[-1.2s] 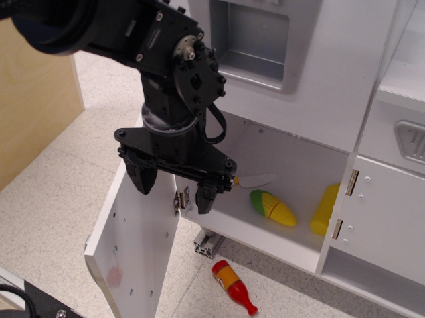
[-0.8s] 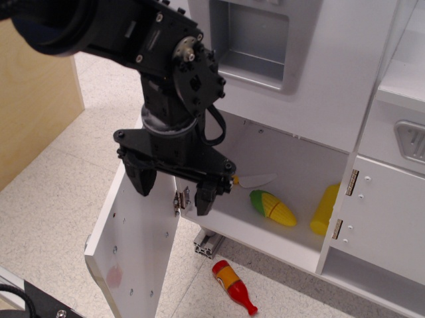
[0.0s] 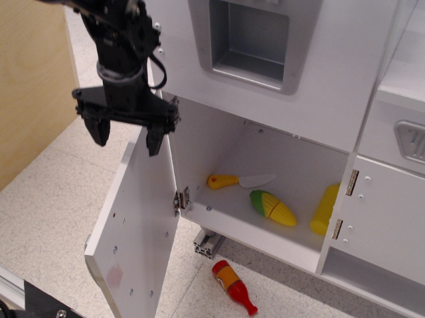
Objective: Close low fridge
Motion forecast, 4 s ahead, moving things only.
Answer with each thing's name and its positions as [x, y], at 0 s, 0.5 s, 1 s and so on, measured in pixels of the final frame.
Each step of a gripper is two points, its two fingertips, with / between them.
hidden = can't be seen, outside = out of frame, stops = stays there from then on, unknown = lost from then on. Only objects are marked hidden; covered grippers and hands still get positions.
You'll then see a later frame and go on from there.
white fridge door with gray handle: [138, 232] [139, 233] [157, 237] [183, 237] [197, 232] [202, 229] [202, 229] [216, 219] [237, 201]
black robot gripper: [102, 146]/[153, 156] [111, 173]/[162, 183] [134, 197]/[187, 206] [156, 193]/[209, 201] [158, 176]/[214, 184] [92, 184]/[144, 194] [107, 219]/[154, 230] [159, 225]/[205, 231] [197, 217]/[241, 219]

